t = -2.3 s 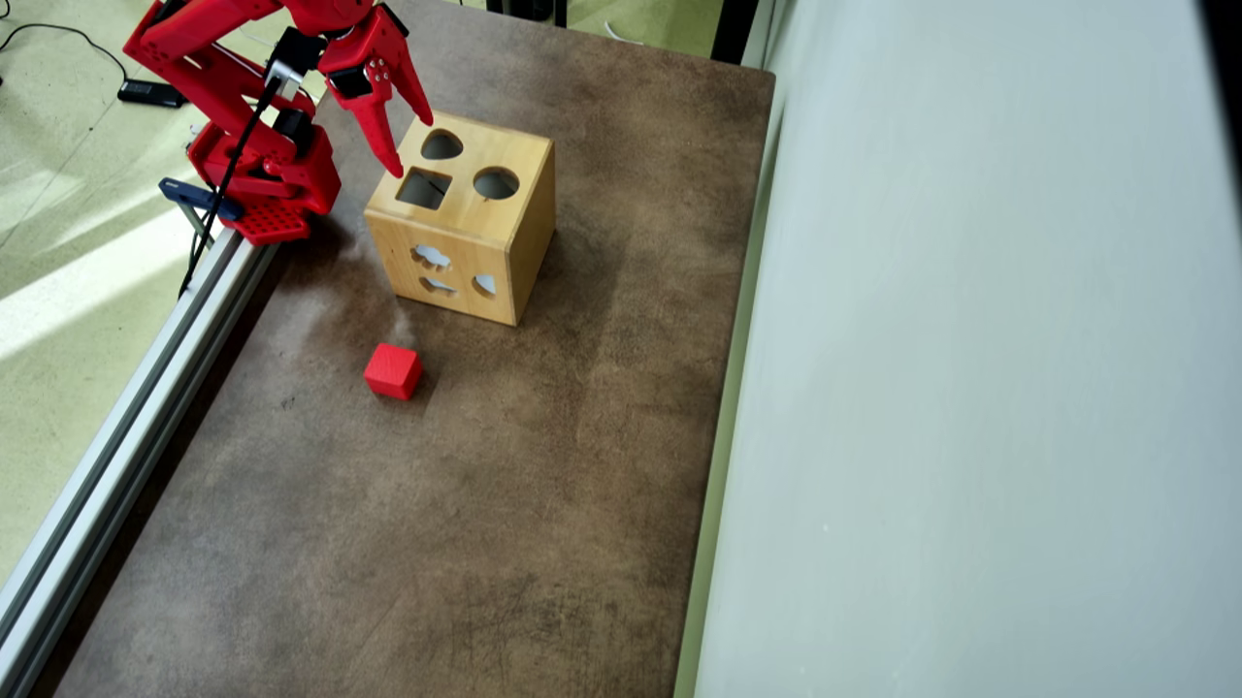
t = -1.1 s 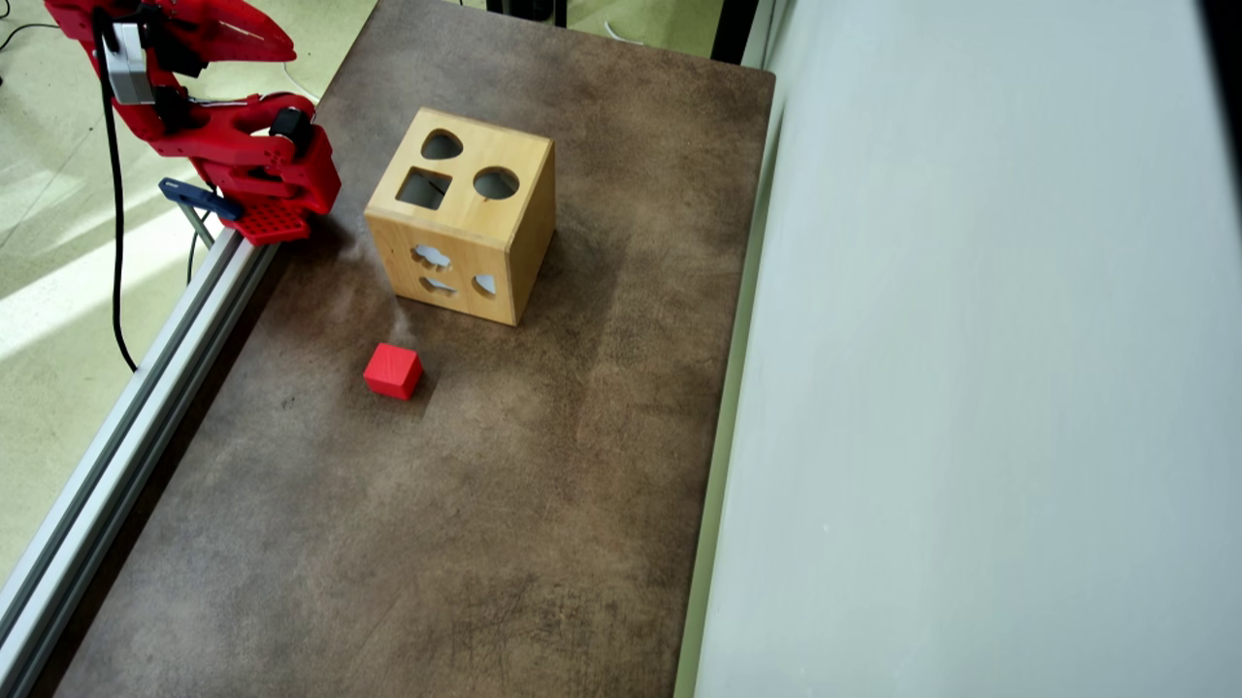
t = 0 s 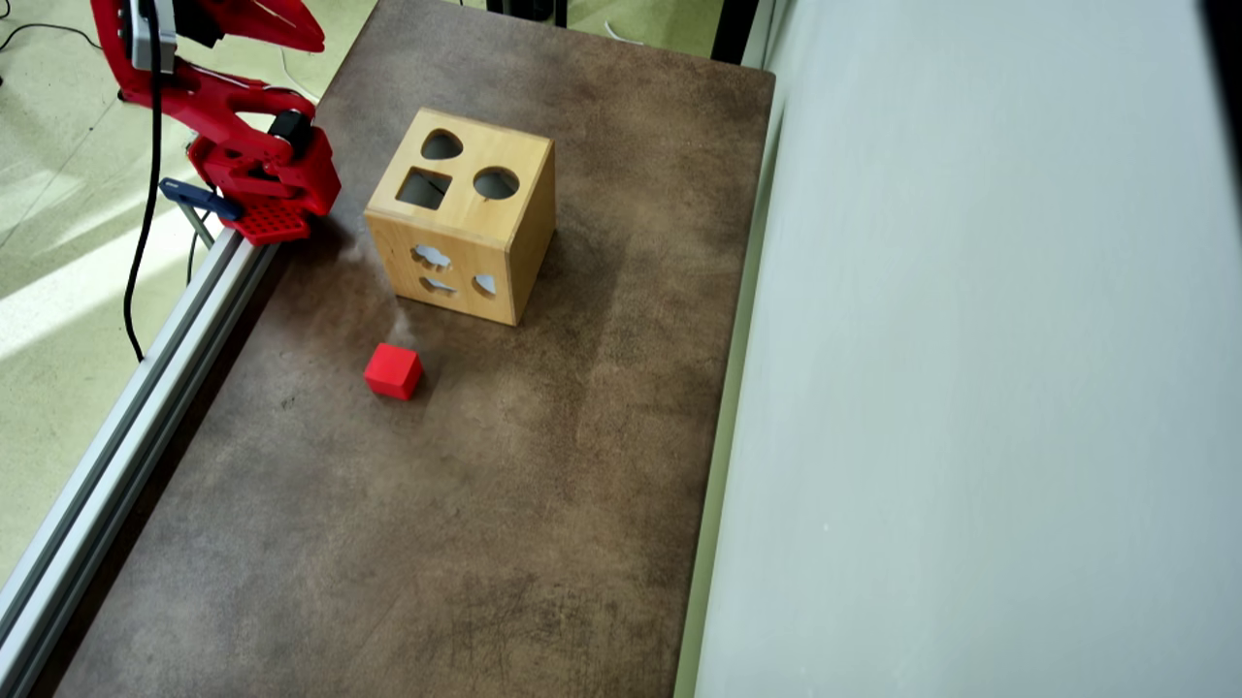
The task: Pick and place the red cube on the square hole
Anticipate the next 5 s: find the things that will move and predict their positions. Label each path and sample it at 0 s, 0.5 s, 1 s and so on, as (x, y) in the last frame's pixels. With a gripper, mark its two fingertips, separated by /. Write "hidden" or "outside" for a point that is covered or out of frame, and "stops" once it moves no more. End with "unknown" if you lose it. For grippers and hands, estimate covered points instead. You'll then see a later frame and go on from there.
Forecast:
gripper: (335, 58)/(336, 56) (318, 196)/(320, 196) (328, 296)/(331, 297) (349, 338)/(352, 340) (381, 332)/(384, 333) (372, 322)/(376, 323) (354, 332)/(386, 346) (351, 360)/(390, 375) (345, 352)/(386, 366) (333, 319)/(381, 339) (334, 318)/(386, 339)

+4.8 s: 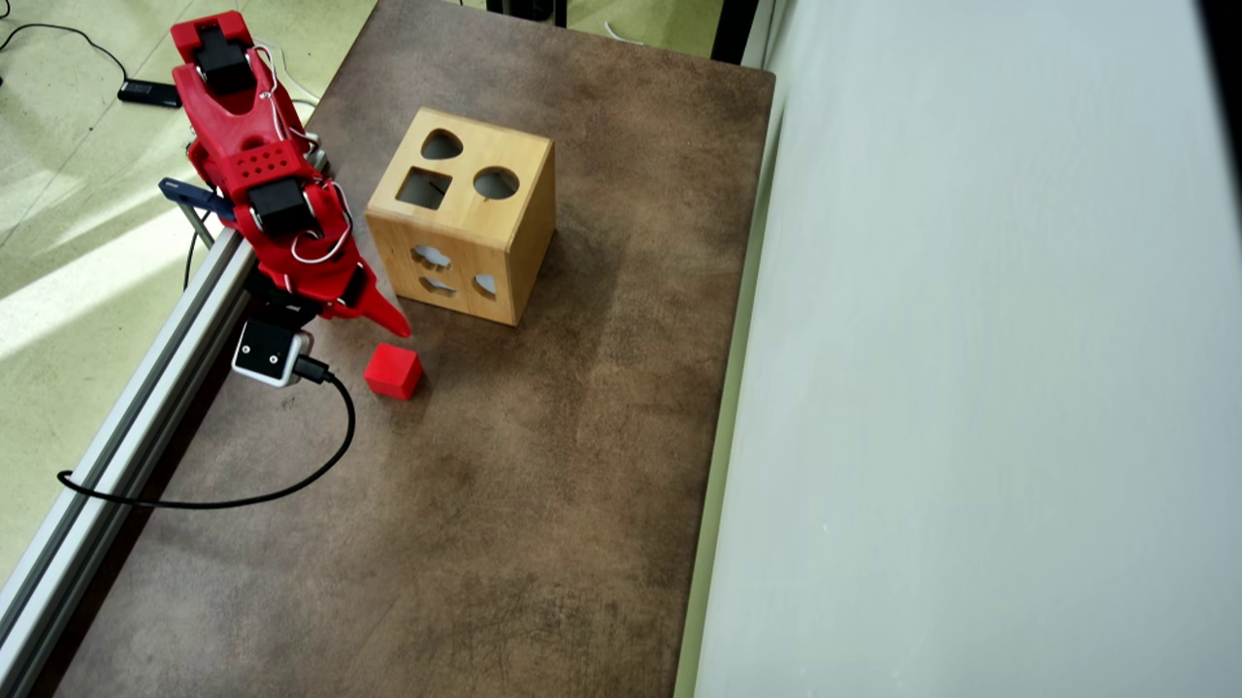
gripper: (333, 319)/(385, 340) (350, 312)/(402, 332) (356, 315)/(407, 337) (364, 334)/(413, 356) (369, 345)/(418, 366) (358, 350)/(405, 374) (362, 356)/(409, 380) (365, 363)/(412, 386) (365, 363)/(412, 386) (372, 360)/(402, 374) (372, 360)/(397, 371)

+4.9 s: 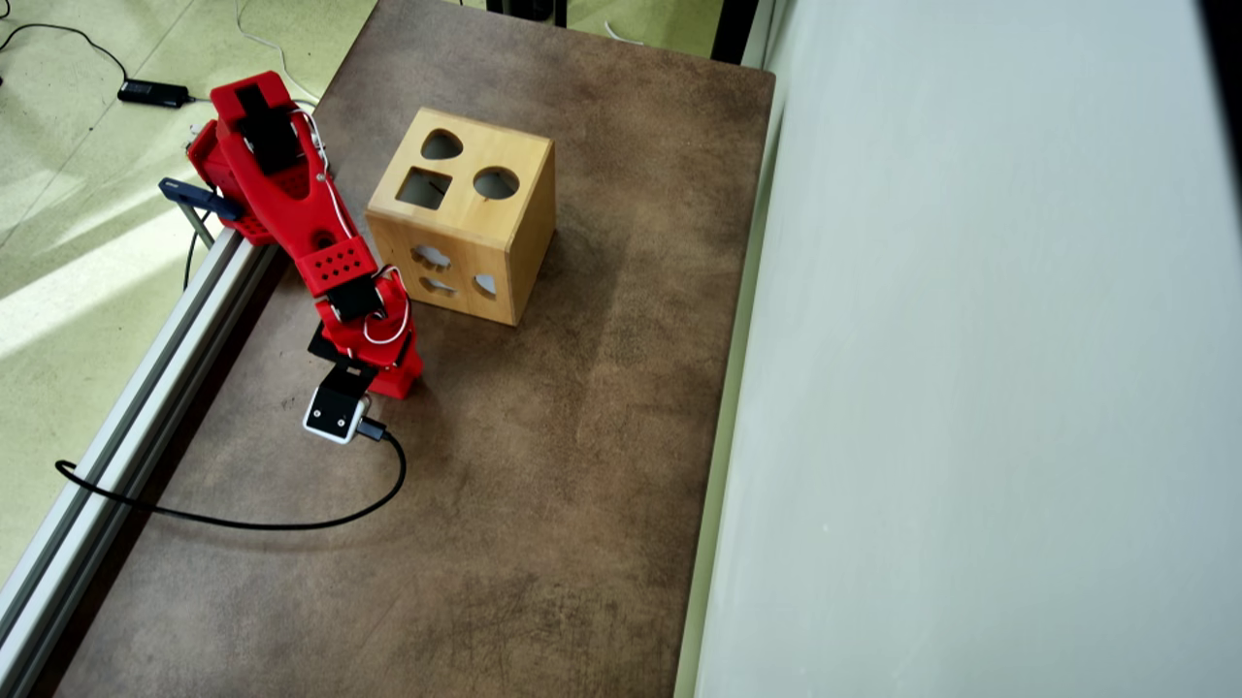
red cube: (394, 372) (385, 356) (361, 311) (337, 260) (362, 203) (405, 150) (409, 149) (417, 165) (419, 171) stops
gripper: (373, 360)/(398, 372) (369, 353)/(394, 365) (344, 300)/(371, 312) (321, 249)/(346, 262) (353, 199)/(378, 205) (401, 144)/(427, 145) (398, 151)/(424, 153) (400, 159)/(428, 163) (402, 164)/(429, 169) stops

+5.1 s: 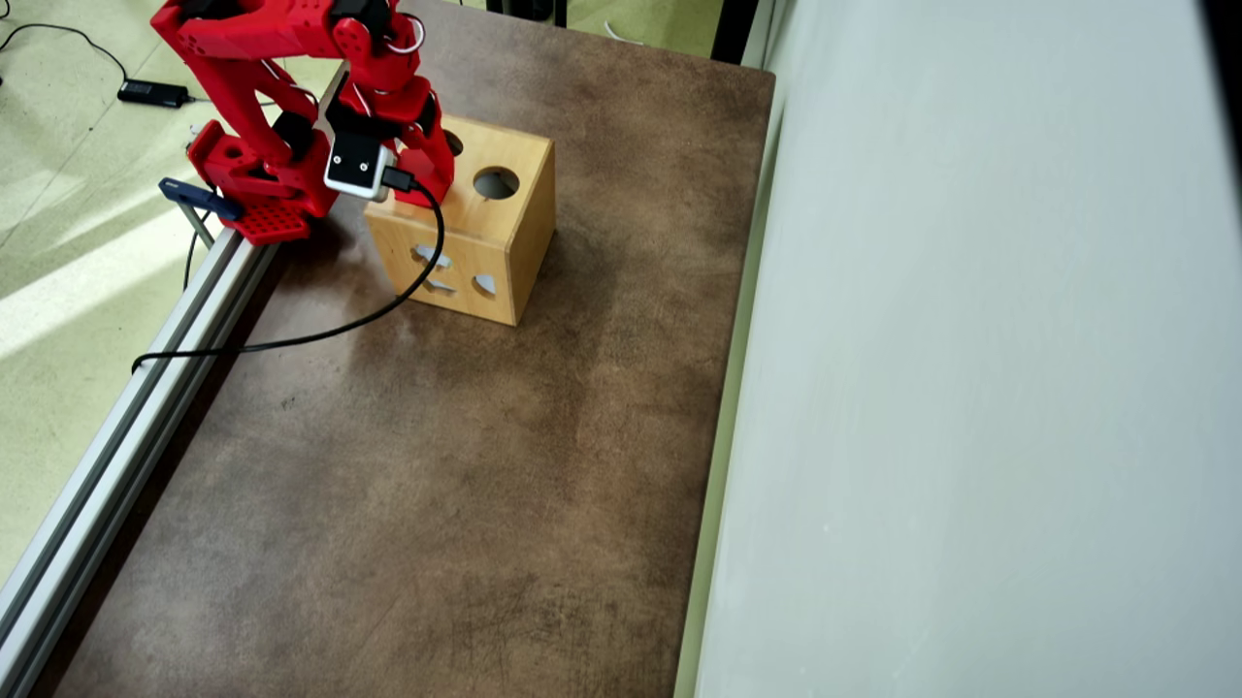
gripper: (398, 173)/(426, 181) (398, 174)/(426, 182) (398, 174)/(426, 182) (396, 173)/(437, 186) (396, 173)/(438, 187) (394, 162)/(436, 171) (400, 155)/(441, 160) (397, 149)/(437, 152) (383, 148)/(423, 151) stops

